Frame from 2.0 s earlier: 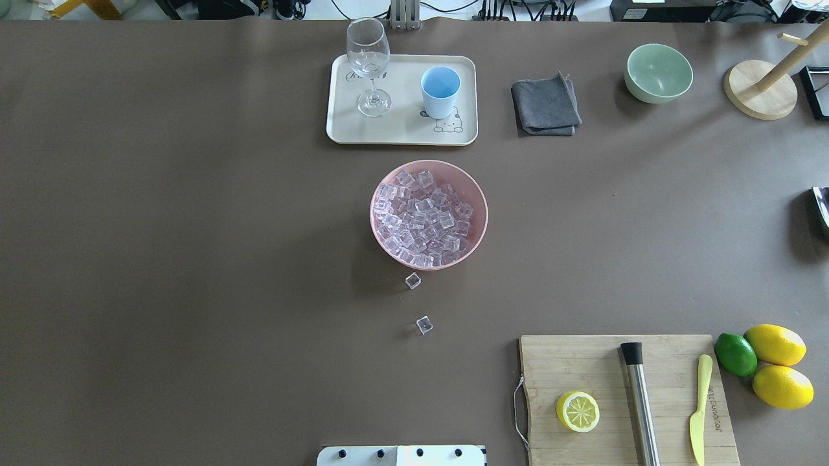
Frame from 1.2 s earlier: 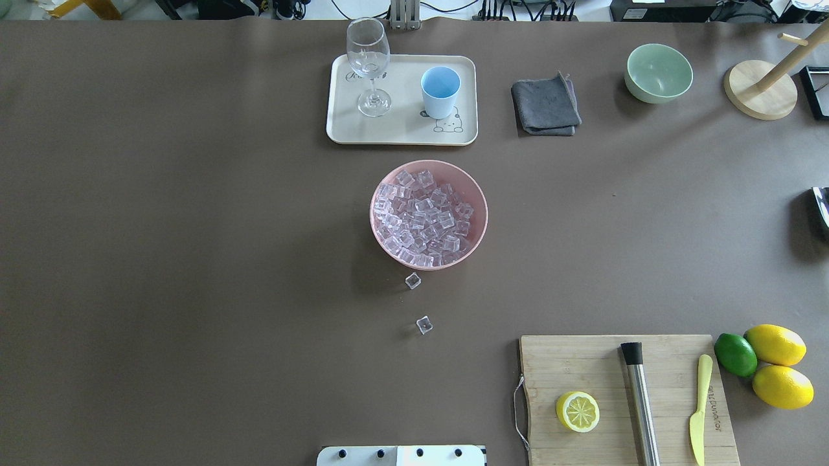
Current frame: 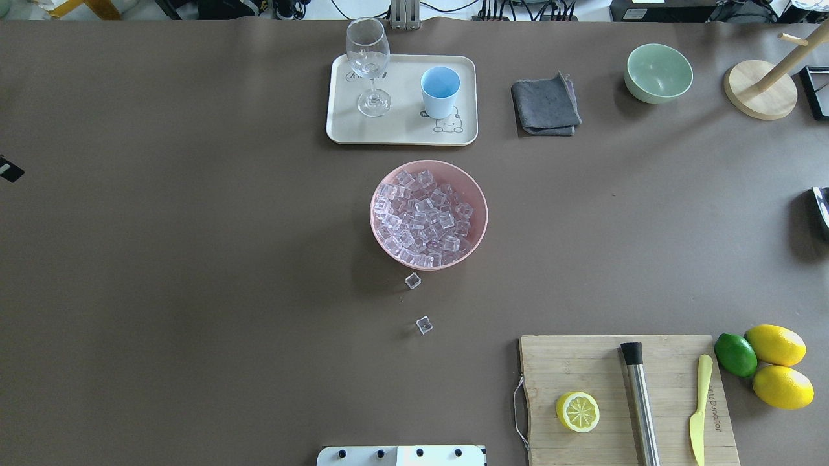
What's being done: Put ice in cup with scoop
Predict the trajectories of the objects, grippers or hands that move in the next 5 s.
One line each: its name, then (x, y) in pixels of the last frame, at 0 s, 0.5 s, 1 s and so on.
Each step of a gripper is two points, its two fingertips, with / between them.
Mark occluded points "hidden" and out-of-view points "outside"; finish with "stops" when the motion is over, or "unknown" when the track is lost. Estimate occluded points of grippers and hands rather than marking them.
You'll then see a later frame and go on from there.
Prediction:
metal scoop: (823, 217) (823, 217) (823, 217) (823, 217) (823, 217) (825, 216) (824, 216) (815, 208) (804, 182) (796, 154) (747, 144)
robot's left gripper: outside/(19, 177) (90, 163)/(106, 201) (202, 204)/(202, 248) (274, 215)/(269, 263) (323, 207)/(320, 255) (339, 208)/(337, 255) (358, 202)/(357, 246) (365, 207)/(368, 250) (372, 217)/(374, 260) stops
robot's right gripper: outside outside outside outside outside outside outside (828, 267)/outside (814, 227)/(825, 225) (811, 212)/(821, 210) (766, 217)/(774, 212)

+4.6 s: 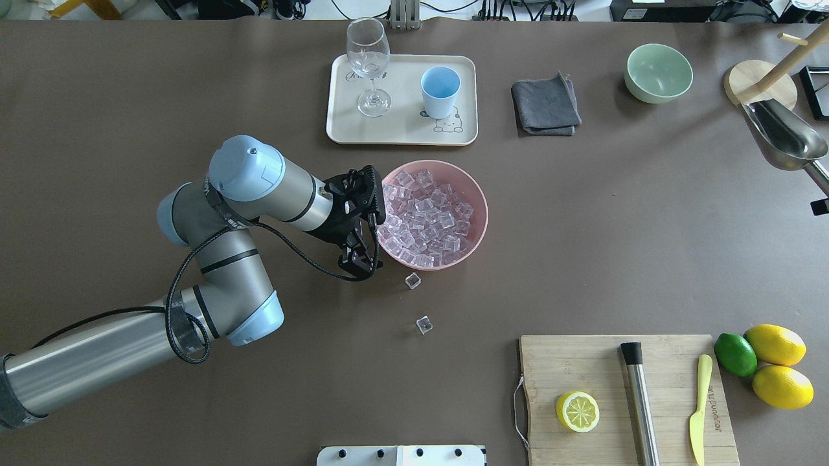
metal scoop: (794, 145) (728, 143) (662, 141) (589, 162) (555, 174) (519, 190) (501, 203) (483, 212) (471, 217) stops
robot's right gripper: (803, 217)/(812, 214) (752, 214)/(759, 207) (699, 193)/(706, 184) (647, 195)/(651, 184) (620, 198)/(623, 184) (586, 195)/(588, 182) (568, 207)/(569, 194) (547, 212)/(547, 199) (538, 210)/(539, 197) (537, 216)/(537, 204) (536, 228)/(536, 216)

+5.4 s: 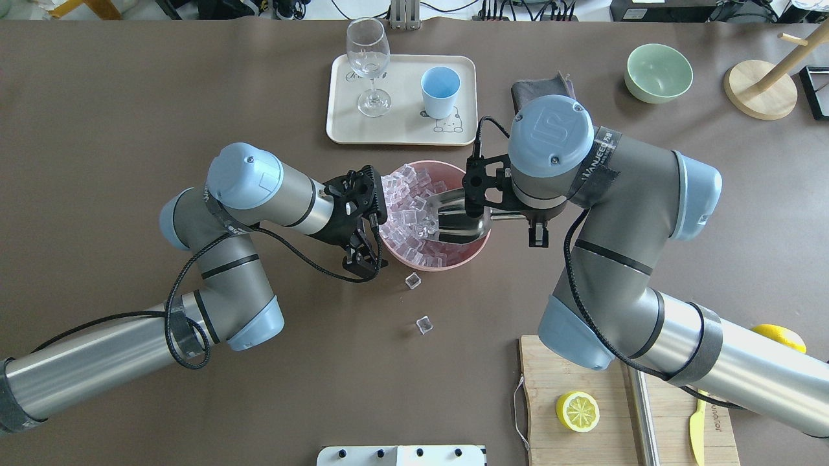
metal scoop: (471, 216) (471, 216) (471, 212) (470, 211) (469, 211) (469, 207) (482, 174) (504, 116) (507, 87) (498, 79) (490, 77)
small clump of clear ice cubes: (426, 217) (425, 217) (424, 212) (423, 209) (422, 206) (422, 199) (436, 160) (462, 97) (469, 68) (463, 66) (458, 70)
robot's left gripper: (376, 221)/(382, 264) (376, 221)/(383, 264) (376, 221)/(383, 264) (376, 221)/(383, 264) (376, 220)/(383, 264) (376, 219)/(383, 263) (374, 219)/(381, 263) (354, 220)/(360, 264) (325, 223)/(330, 268) (307, 214)/(314, 261) (266, 182)/(278, 226)
robot's right gripper: (535, 225)/(535, 213) (533, 227)/(533, 216) (536, 226)/(536, 215) (533, 230)/(534, 219) (532, 235)/(534, 224) (527, 235)/(529, 224) (535, 212)/(539, 202) (548, 167)/(554, 159) (547, 133)/(554, 126) (536, 122)/(543, 113) (534, 114)/(541, 105)

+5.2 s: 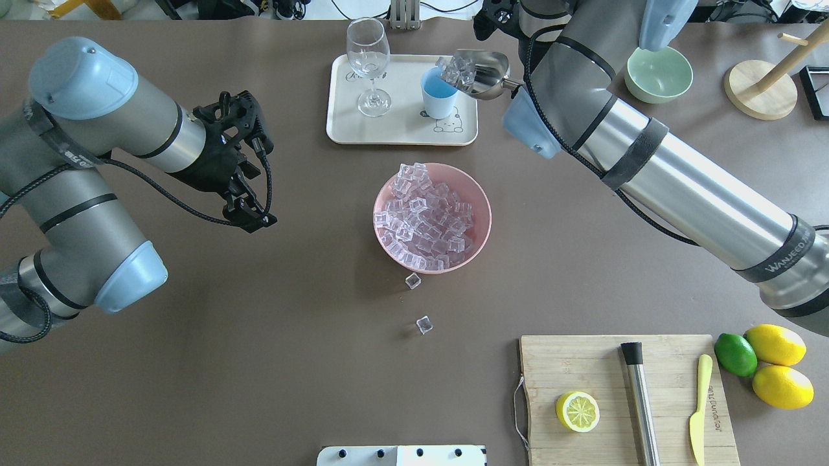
metal scoop: (487, 76) (486, 78) (484, 79) (487, 76) (509, 79) (602, 106) (756, 155) (821, 185) (826, 198) (820, 211) (813, 219)
small clump of clear ice cubes: (456, 71) (456, 77) (456, 82) (446, 88) (440, 92) stops
robot's left gripper: (255, 178)/(269, 221) (191, 171)/(212, 206) (55, 136)/(88, 160) outside outside outside outside outside outside outside outside
robot's right gripper: (535, 111)/(541, 103) (539, 108)/(545, 99) (546, 104)/(551, 95) (551, 96)/(555, 85) (587, 109)/(592, 98) (695, 156)/(703, 147) (791, 217)/(802, 213) outside outside outside (821, 278)/outside

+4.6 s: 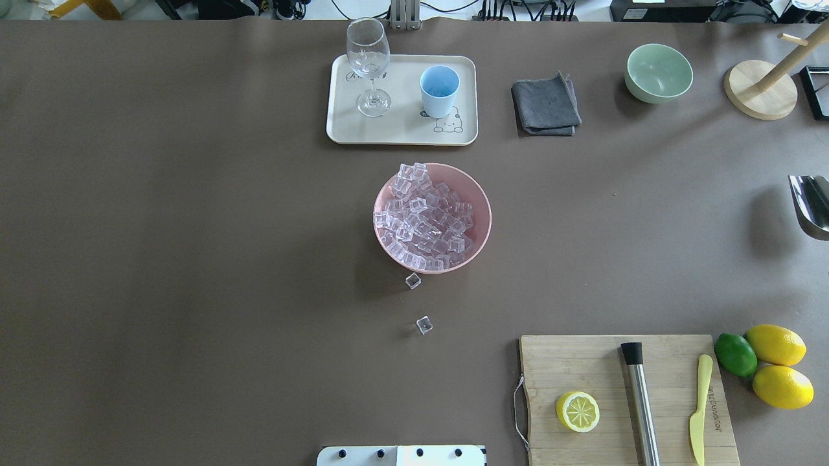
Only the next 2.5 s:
robot's right gripper: outside (815, 278)/outside (813, 272)/outside outside outside outside

